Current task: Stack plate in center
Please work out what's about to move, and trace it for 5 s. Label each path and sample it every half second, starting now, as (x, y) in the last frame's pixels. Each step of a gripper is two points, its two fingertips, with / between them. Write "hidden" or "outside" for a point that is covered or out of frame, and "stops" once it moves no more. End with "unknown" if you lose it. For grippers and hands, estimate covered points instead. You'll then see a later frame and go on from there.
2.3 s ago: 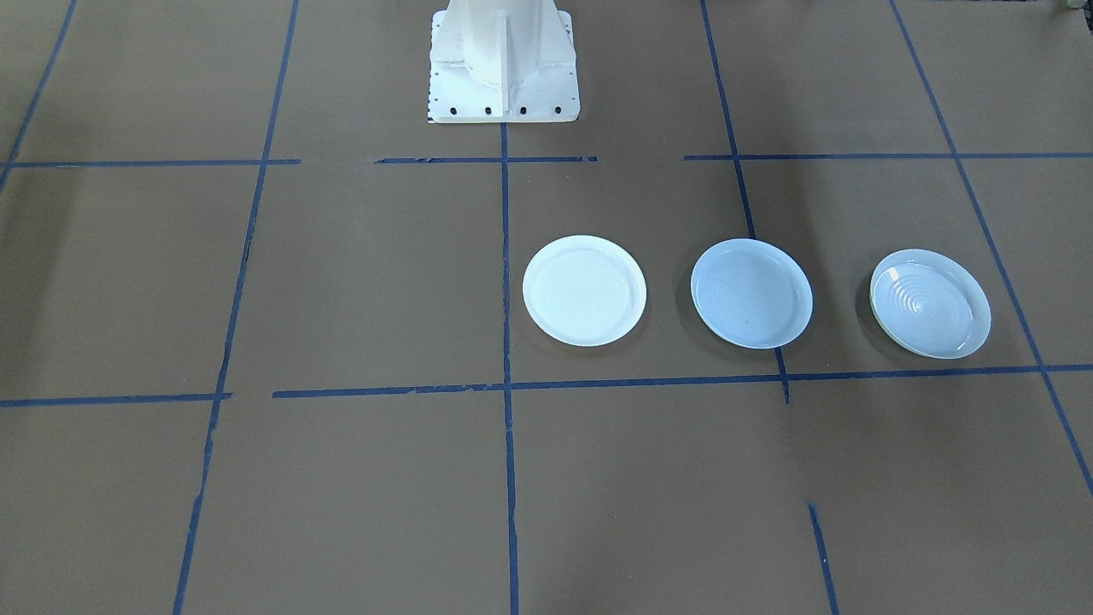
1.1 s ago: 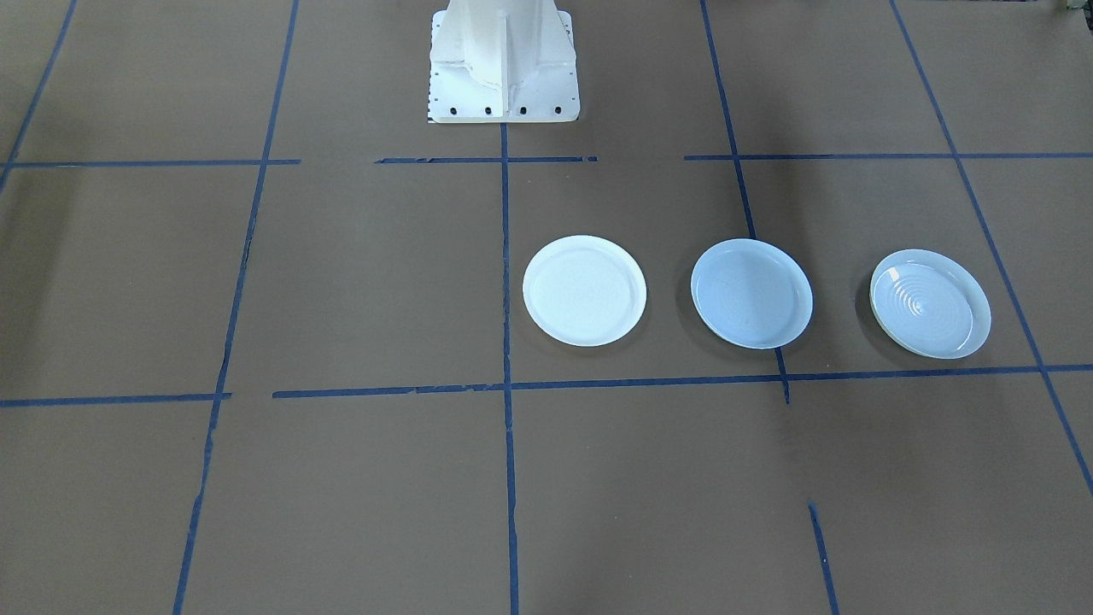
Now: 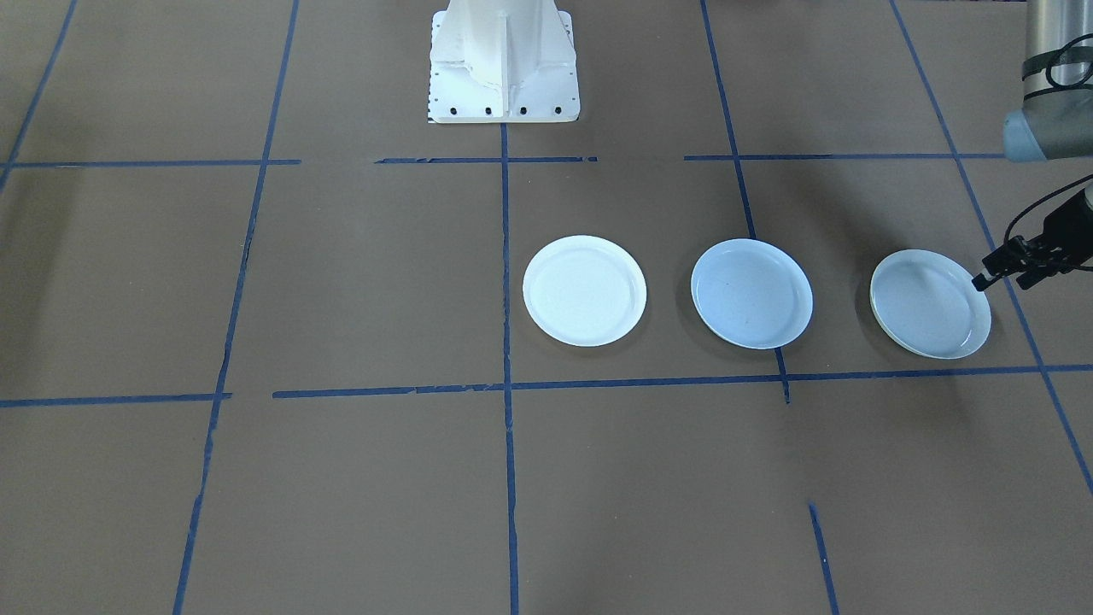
pale blue plate: (929, 304) (929, 304) (918, 293) (901, 277) (855, 276) (802, 280) (772, 285) (758, 291) (746, 296) stops
gripper: (975, 282)/(982, 289) (965, 289)/(972, 295) (956, 283)/(962, 289) (947, 270)/(952, 276) (903, 266)/(908, 273) (848, 265)/(853, 272) (799, 262)/(805, 269) (754, 258)/(760, 265) (710, 255)/(717, 262) (672, 258)/(679, 264) (633, 261)/(641, 267)

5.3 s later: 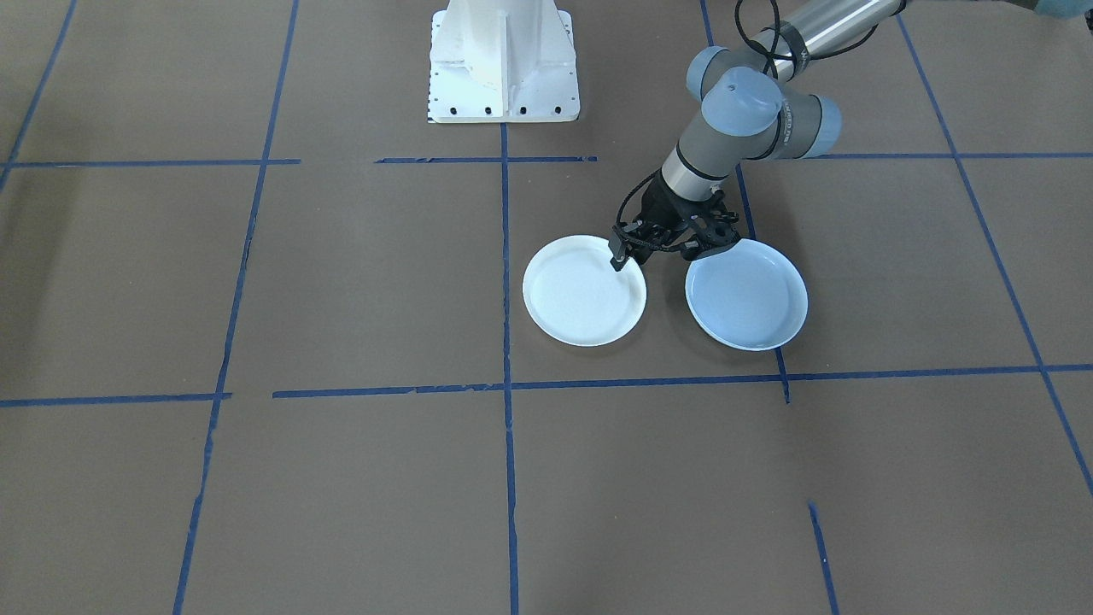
white plate: (584, 290) (584, 290) (605, 289) (630, 287) (730, 276) (751, 287) stops
gripper: (613, 263)/(622, 268) (615, 265)/(620, 270) (647, 267)/(652, 273) (683, 270)/(688, 277) (785, 267)/(790, 273) (807, 271)/(812, 279) (811, 265)/(817, 275) (903, 271)/(910, 282) outside outside outside

